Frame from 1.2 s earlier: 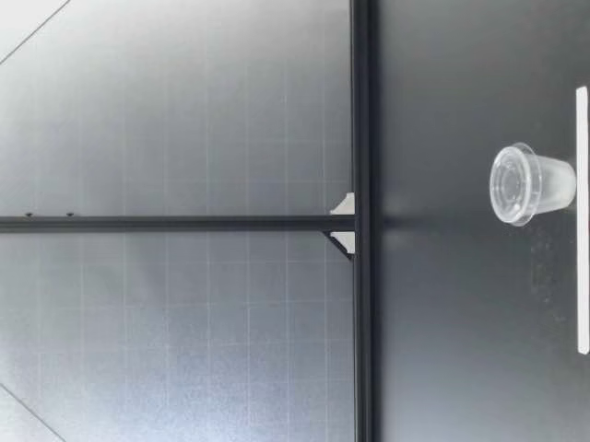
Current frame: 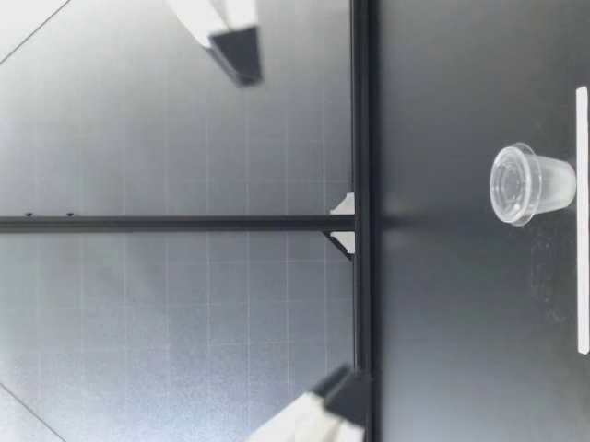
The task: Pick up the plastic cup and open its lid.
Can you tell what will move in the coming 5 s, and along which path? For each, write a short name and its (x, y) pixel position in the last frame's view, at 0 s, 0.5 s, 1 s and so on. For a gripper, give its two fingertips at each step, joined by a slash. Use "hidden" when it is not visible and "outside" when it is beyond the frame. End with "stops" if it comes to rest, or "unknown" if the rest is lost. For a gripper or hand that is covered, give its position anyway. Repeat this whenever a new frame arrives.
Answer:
clear plastic cup with lid: (532, 184) (532, 184) (532, 184) (532, 184) (535, 181) (537, 180) (535, 182) (456, 197) (326, 221) (218, 238) (206, 226)
robot's left gripper: (319, 393)/(328, 402) (416, 298)/(460, 306) (474, 254)/(530, 259) (487, 227)/(545, 226) (487, 218)/(545, 216) (498, 208)/(557, 204) (498, 202)/(547, 198) (501, 214)/(528, 212) (295, 245)/(297, 246) (231, 247)/(222, 251) (218, 236)/(208, 239)
robot's right gripper: (206, 56)/(206, 56) (314, 130)/(314, 130) (386, 155)/(386, 155) (423, 162)/(423, 162) (479, 134)/(479, 134) (496, 137)/(496, 137) (494, 144)/(494, 144) (408, 139)/(408, 139) (90, 55)/(81, 66) (187, 105)/(96, 114) (198, 142)/(104, 143)

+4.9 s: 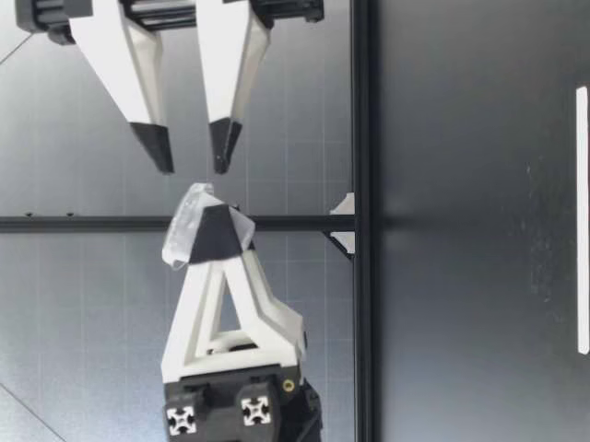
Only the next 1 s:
clear plastic cup with lid: (206, 227) (206, 222) (240, 218)
robot's left gripper: (219, 237)/(209, 241) (221, 230)/(211, 233) (258, 227)/(250, 229)
robot's right gripper: (201, 141)/(107, 143) (189, 151)/(95, 151) (84, 115)/outside

